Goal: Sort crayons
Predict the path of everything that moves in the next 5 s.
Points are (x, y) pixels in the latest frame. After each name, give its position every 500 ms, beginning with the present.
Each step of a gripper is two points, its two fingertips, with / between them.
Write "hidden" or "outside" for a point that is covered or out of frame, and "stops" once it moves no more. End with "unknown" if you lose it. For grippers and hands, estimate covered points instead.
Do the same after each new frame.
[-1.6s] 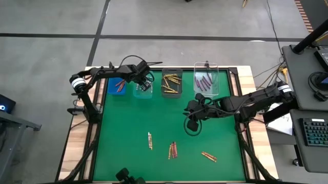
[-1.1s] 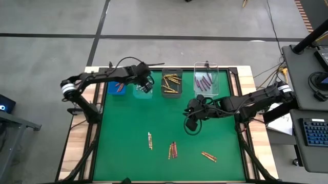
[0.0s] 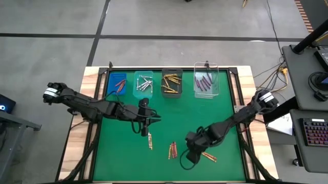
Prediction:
red crayon: (210, 155) (210, 155) (210, 155) (210, 155) (210, 155) (208, 149) (200, 137) (187, 134) (179, 133) (173, 127) (164, 119)
robot's left gripper: (160, 117)/(160, 119) (161, 117)/(161, 119) (161, 117)/(161, 119) (161, 117)/(161, 119) (161, 117)/(161, 119) (165, 119)/(165, 121) (174, 124)/(173, 129) (179, 131)/(177, 136) (179, 131)/(177, 137) (178, 133)/(178, 134) (153, 99)/(153, 99)
robot's right gripper: (192, 154)/(194, 152) (218, 156)/(219, 154) (215, 159)/(215, 157) (213, 157)/(214, 155) (213, 156)/(214, 153) (212, 150)/(212, 150) (199, 137)/(199, 137) (184, 134)/(184, 134) (175, 133)/(175, 133) (175, 133)/(175, 132) (180, 123)/(181, 119)

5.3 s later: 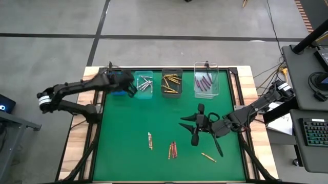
robot's left gripper: (128, 83)/(128, 84) (117, 80)/(117, 80) (119, 81)/(120, 82) (118, 81)/(118, 81) (117, 81)/(119, 82) (121, 76)/(124, 78) (139, 84)/(141, 88) (147, 104)/(148, 108) (148, 109)/(150, 113) stops
robot's right gripper: (179, 123)/(180, 119) (178, 124)/(179, 120) (178, 123)/(179, 119) (178, 123)/(179, 119) (178, 123)/(179, 119) (178, 125)/(179, 121) (177, 137)/(178, 133) (199, 158)/(200, 155) (210, 167)/(211, 163) (210, 161)/(211, 156) (210, 159)/(211, 156)

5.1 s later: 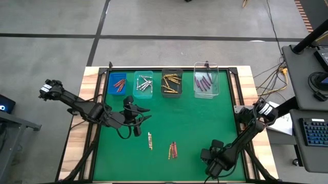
yellow crayon: hidden hidden hidden (189, 128) (179, 110) (166, 92) (160, 86) (165, 81) (169, 78) stops
robot's left gripper: (150, 110)/(151, 115) (151, 110)/(153, 114) (157, 110)/(159, 114) (157, 103)/(159, 107) (157, 98)/(159, 102) (151, 96)/(152, 100) (143, 96)/(144, 100) (140, 95)/(142, 99) (138, 92)/(141, 95) stops
robot's right gripper: (210, 159)/(211, 156) (208, 156)/(208, 156) (196, 141)/(196, 141) (186, 132)/(186, 132) (175, 112)/(175, 112) (163, 92)/(163, 92) (158, 87)/(158, 87) (171, 76)/(171, 76) stops

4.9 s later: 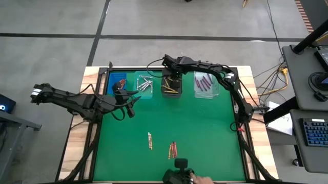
robot's left gripper: (138, 92)/(140, 96) (138, 92)/(140, 96) (138, 92)/(140, 96) (138, 92)/(140, 96) (138, 92)/(140, 96) (145, 107)/(146, 111) (148, 126)/(148, 130) (145, 136)/(145, 140) (147, 139)/(145, 144) (148, 140)/(145, 145) (150, 139)/(147, 143)
robot's right gripper: (173, 77)/(173, 77) (172, 74)/(172, 74) (172, 75)/(172, 75) (172, 76)/(172, 75) (172, 76)/(173, 73) (174, 86)/(174, 83) (185, 108)/(185, 106) (190, 124)/(190, 122) (186, 131)/(186, 129) (180, 139)/(179, 137) (179, 139)/(179, 138)

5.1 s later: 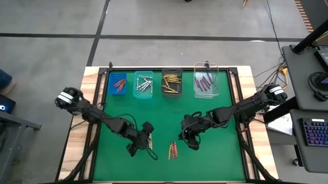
white crayon: (149, 140) (149, 140) (149, 140) (149, 140) (149, 140) (149, 140) (149, 141) (149, 141) (149, 142) (147, 142) (145, 120)
yellow crayon: (151, 142) (151, 142) (151, 142) (151, 142) (151, 142) (151, 142) (151, 142) (151, 142) (151, 142) (156, 140) (161, 139)
robot's left gripper: (150, 140)/(147, 144) (150, 142)/(147, 146) (150, 141)/(147, 145) (149, 141)/(146, 144) (148, 141)/(145, 145) (148, 142)/(145, 145) (149, 140)/(146, 143) (149, 139)/(147, 142) (148, 141)/(146, 143) (145, 141)/(145, 141) (146, 126)/(146, 126)

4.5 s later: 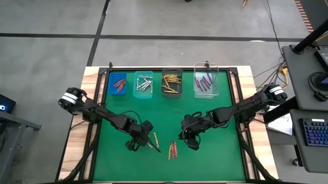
white crayon: (147, 142) (145, 120) (143, 99) (143, 85) (144, 84) (144, 84) (144, 84) hidden (144, 84) stops
yellow crayon: (156, 140) (161, 139) (165, 138) (168, 137) (169, 136) (169, 136) (169, 136) (169, 136) (169, 136) (169, 136) hidden
robot's left gripper: (145, 141)/(145, 141) (146, 126)/(146, 126) (141, 88)/(141, 88) (138, 81)/(138, 81) (139, 78)/(139, 78) (140, 77)/(140, 78) (143, 79)/(144, 80) (151, 82)/(152, 84) (150, 104)/(151, 106) (150, 112)/(150, 114) (150, 122)/(150, 125)
robot's right gripper: (179, 139)/(179, 137) (179, 139)/(179, 137) (179, 138)/(179, 136) (179, 137)/(179, 135) (180, 137)/(180, 135) (180, 137)/(180, 135) (180, 137)/(180, 135) (179, 136)/(179, 134) (175, 133)/(176, 132) (172, 136)/(172, 135) (169, 137)/(170, 135)

